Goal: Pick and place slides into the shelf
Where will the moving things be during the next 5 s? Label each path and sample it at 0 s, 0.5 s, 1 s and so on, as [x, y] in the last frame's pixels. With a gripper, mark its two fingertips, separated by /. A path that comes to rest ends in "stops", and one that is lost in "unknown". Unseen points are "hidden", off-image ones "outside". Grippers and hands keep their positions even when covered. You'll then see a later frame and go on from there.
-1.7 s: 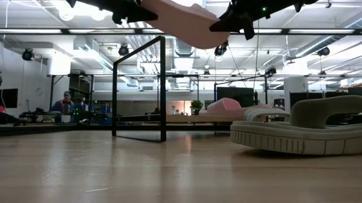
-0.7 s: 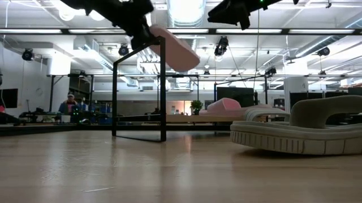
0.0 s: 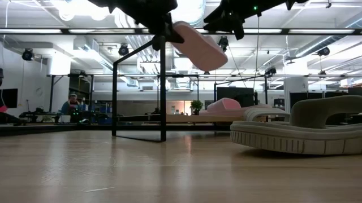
pink slide sandal: [199, 46] [205, 41] [212, 36] [213, 32] [207, 24] [205, 18] [200, 21] [192, 27] [184, 34] [191, 37] [195, 38]
robot's left gripper: [182, 38]/[182, 39] [188, 30]/[189, 32] [194, 24]/[194, 25] [191, 21]/[192, 25] outside outside outside outside [185, 14]/[185, 15] [190, 21]/[189, 24] [197, 29]/[196, 31]
robot's right gripper: [204, 29]/[204, 23] [208, 36]/[208, 28] [207, 34]/[208, 26] [207, 32]/[207, 29] [202, 14]/[201, 12] [200, 2]/outside [200, 4]/[200, 2] [200, 5]/[200, 3] [206, 18]/[208, 15] [210, 20]/[211, 19] [206, 33]/[205, 31]

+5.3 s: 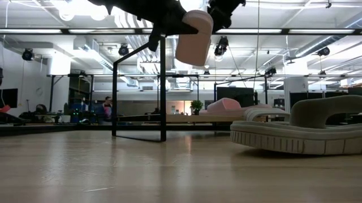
pink slide sandal: [195, 38] [196, 36] [196, 35] [188, 31] [188, 27] [199, 23] [208, 18] [207, 16] [206, 18] [204, 21] [203, 24]
robot's left gripper: [197, 26]/[196, 28] [198, 22]/[197, 25] [197, 19]/[195, 24] [175, 3]/[173, 6] [169, 7]/[167, 10] [162, 12]/[158, 18] [163, 17]/[161, 24] [172, 25]/[171, 34] [176, 28]/[175, 32] [171, 35]/[171, 36] [171, 36]/[171, 37]
robot's right gripper: [199, 37]/[200, 33] [199, 42]/[199, 38] [199, 39]/[199, 39] [197, 42]/[197, 42] [195, 37]/[195, 37] [194, 32]/[194, 32] [194, 17]/[194, 17] [193, 14]/[193, 14] [193, 15]/[193, 15] [196, 14]/[196, 13] [199, 7]/[195, 2]

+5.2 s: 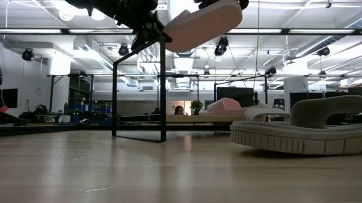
pink slide sandal: [202, 25] [205, 22] [204, 22] [197, 26] [199, 21] [198, 17] [201, 29] [205, 46] [210, 63] [213, 85] [213, 99]
robot's left gripper: [171, 36]/[171, 37] [176, 32]/[176, 33] [170, 37]/[170, 38] [167, 39]/[167, 40] [172, 33]/[172, 34] [172, 31]/[172, 32] [172, 31]/[172, 33] [162, 22]/[162, 27] [145, 11]/[146, 14] [147, 16]/[148, 19] [150, 19]/[151, 22]
robot's right gripper: [199, 9]/[195, 4] [207, 8]/[203, 6] [222, 2]/[216, 1] [223, 3]/[218, 1] [226, 9]/[219, 6] [222, 4]/[217, 1] [214, 5]/[213, 4] [216, 25]/[215, 23] [226, 55]/[225, 53] [232, 81]/[231, 79] [233, 101]/[231, 99]

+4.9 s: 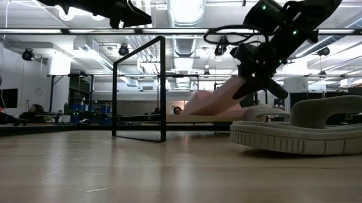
pink slide sandal: [213, 98] [214, 101] [217, 100] [218, 100] [218, 100] [219, 101] [225, 107] [225, 106] [223, 105] [222, 103] [221, 103]
robot's left gripper: [150, 19]/[150, 22] [150, 21]/[151, 23] [151, 21]/[151, 24] [151, 22]/[151, 25] [151, 22]/[151, 25] [151, 23]/[151, 26] [151, 23]/[151, 27] [151, 24]/[151, 27] [150, 26]/[150, 29] stops
robot's right gripper: [233, 98]/[231, 96] [234, 104]/[230, 98] [243, 102]/[238, 98] [250, 97]/[242, 93] [251, 100]/[243, 99] [249, 98]/[239, 94] [245, 86]/[236, 83] [223, 95]/[214, 88] [219, 106]/[214, 100] [213, 99]/[213, 98] [210, 97]/[210, 97]

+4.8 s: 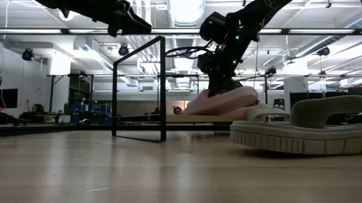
beige slide sandal: [294, 127] [294, 127] [294, 127] [294, 127] [294, 127] [294, 127] [294, 127] [294, 128] [296, 127] [299, 108] [302, 86]
robot's right gripper: [209, 96]/[209, 96] [209, 98]/[209, 98] [210, 100]/[208, 97] [215, 93]/[212, 87] [242, 79]/[240, 76] [276, 87]/[268, 83] [281, 112]/[275, 104] [279, 123]/[272, 113] [284, 119]/[282, 117] [294, 102]/[294, 102] [304, 73]/[303, 73]

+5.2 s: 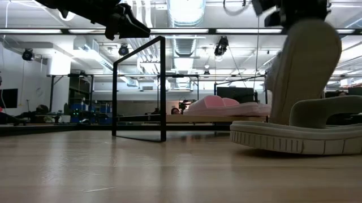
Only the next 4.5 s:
beige slide sandal: [303, 77] [299, 53] [263, 33] [220, 37] [198, 62] [192, 84] [193, 97] [193, 103] stops
robot's left gripper: [149, 32]/[148, 35] [149, 32]/[148, 35] [149, 32]/[148, 35] [143, 27]/[142, 30] [135, 24]/[134, 26] [137, 27]/[136, 29] [137, 29]/[135, 31] stops
robot's right gripper: [301, 56]/[301, 56] [301, 20]/[301, 20] outside [232, 13]/[232, 13] [211, 50]/[211, 50] [205, 76]/[205, 76] [206, 92]/[206, 92] [208, 93]/[208, 92] [210, 98]/[207, 88] [216, 92]/[210, 82]

